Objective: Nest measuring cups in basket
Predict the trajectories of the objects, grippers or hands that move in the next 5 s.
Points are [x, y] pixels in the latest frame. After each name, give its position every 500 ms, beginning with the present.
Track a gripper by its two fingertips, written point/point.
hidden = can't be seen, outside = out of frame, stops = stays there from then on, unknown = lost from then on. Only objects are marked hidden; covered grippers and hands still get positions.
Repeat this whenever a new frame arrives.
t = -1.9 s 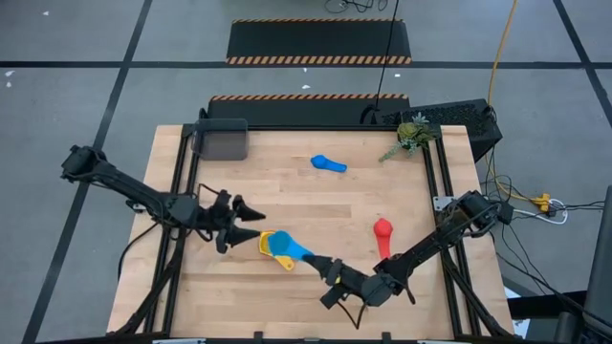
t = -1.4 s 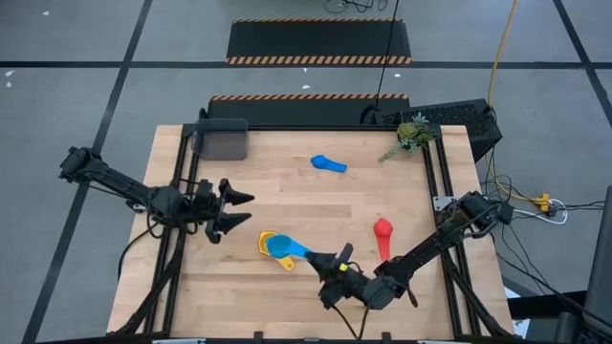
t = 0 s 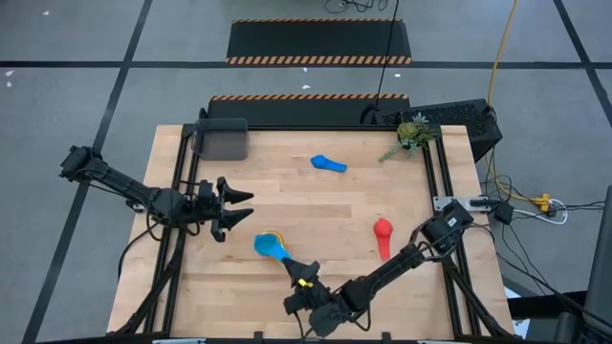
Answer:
robot's right gripper: [284, 257]/[284, 257] [285, 258]/[285, 258] [287, 256]/[287, 256] [285, 256]/[285, 256] [285, 256]/[285, 255] [283, 260]/[284, 256] [282, 263]/[283, 257] [283, 269]/[283, 263] [284, 273]/[284, 267] [305, 264]/[306, 256] [342, 263]/[344, 255]

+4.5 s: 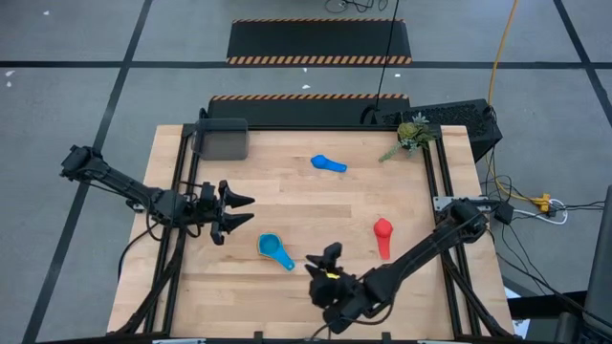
robot's right gripper: [305, 264]/[306, 256] [342, 263]/[344, 255] [361, 264]/[363, 256] [376, 276]/[376, 267] [374, 281]/[375, 265] [376, 275]/[378, 259] [387, 269]/[390, 253] [389, 262]/[392, 247] [386, 259]/[388, 246] [383, 255]/[384, 249] [381, 255]/[381, 254]

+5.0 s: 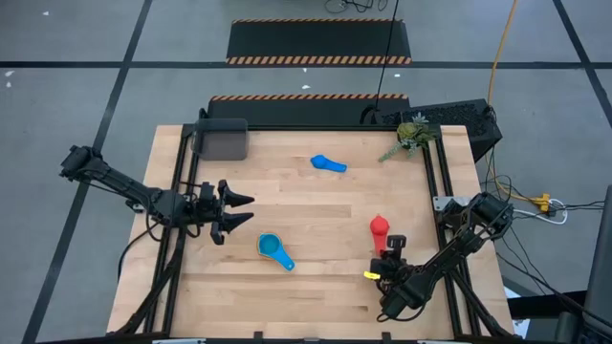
red measuring cup: [380, 233] [373, 236] [362, 234] [339, 236] [328, 235] [321, 242] [315, 241] stops
robot's left gripper: [255, 200]/[254, 215] [255, 199]/[254, 214] [254, 196]/[254, 211] [258, 198]/[258, 215] [271, 207]/[271, 224] [283, 220]/[282, 238] [286, 225]/[282, 243] [291, 224]/[288, 241] [297, 229]/[293, 247] [300, 229]/[296, 247] [299, 235]/[297, 242]
robot's right gripper: [381, 255]/[381, 254] [376, 253]/[376, 253] [370, 248]/[370, 248] [356, 252]/[356, 252] [351, 247]/[351, 247] [349, 252]/[349, 252] [341, 251]/[341, 251] stops

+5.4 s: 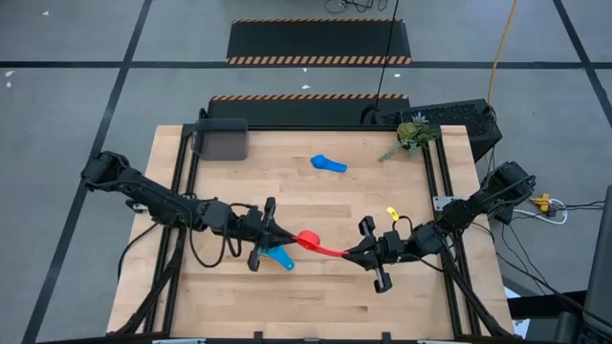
robot's left gripper: [297, 240]/[297, 242] [297, 244]/[297, 244] [294, 240]/[294, 241] [287, 237]/[287, 237] [282, 237]/[282, 237] [287, 230]/[287, 230] [291, 229]/[291, 229] [295, 228]/[295, 229] [296, 231]/[296, 231] [297, 229]/[297, 230] [299, 220]/[296, 231]
robot's right gripper: [339, 251]/[339, 251] [339, 251]/[339, 251] [339, 254]/[338, 246] [340, 260]/[343, 236] [344, 260]/[347, 249] [342, 253]/[341, 259] [337, 242]/[336, 251] [335, 245]/[335, 253] [334, 245]/[333, 250] [331, 241]/[331, 241] [332, 239]/[332, 239]

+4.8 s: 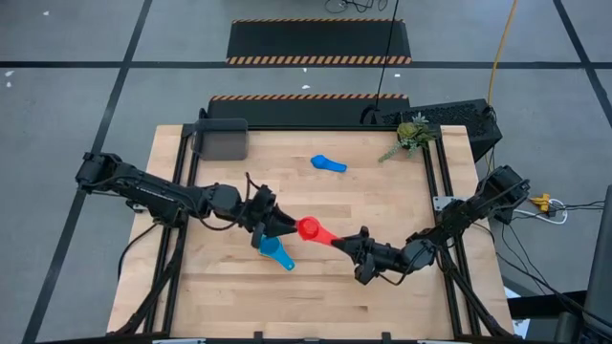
red measuring cup: [317, 232] [314, 237] [311, 242] [302, 251] [284, 256] [275, 253] [275, 251] stops
robot's left gripper: [299, 224]/[297, 230] [291, 204]/[288, 219] [282, 195]/[282, 211] [278, 197]/[278, 213] [269, 198]/[269, 214] [263, 195]/[263, 210] stops
robot's right gripper: [331, 240]/[331, 240] [334, 235]/[334, 235] [334, 243]/[334, 243] [326, 247]/[326, 247] [295, 258]/[295, 258] [283, 260]/[283, 260] [283, 256]/[283, 256] stops

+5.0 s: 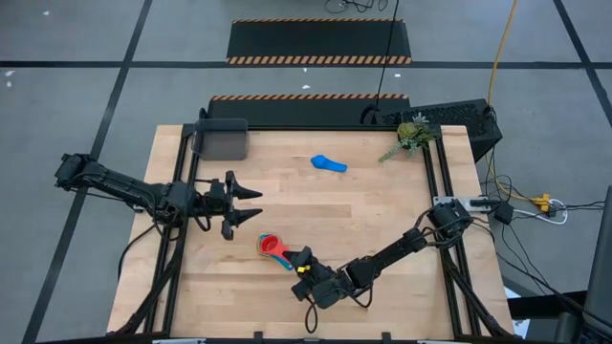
robot's left gripper: [263, 195]/[263, 210] [263, 195]/[263, 210] [263, 196]/[263, 211] [263, 196]/[263, 211] [263, 196]/[263, 211] [263, 196]/[263, 211] [263, 196]/[263, 211] [261, 227]/[257, 241] [265, 234]/[262, 248] stops
robot's right gripper: [283, 253]/[283, 252] [282, 258]/[281, 256] [285, 261]/[284, 258] [285, 264]/[284, 261] [285, 270]/[283, 260] [284, 273]/[282, 261] [286, 266]/[286, 253] [291, 254]/[292, 247] [292, 259]/[292, 255] [292, 262]/[292, 259] [290, 267]/[289, 263]

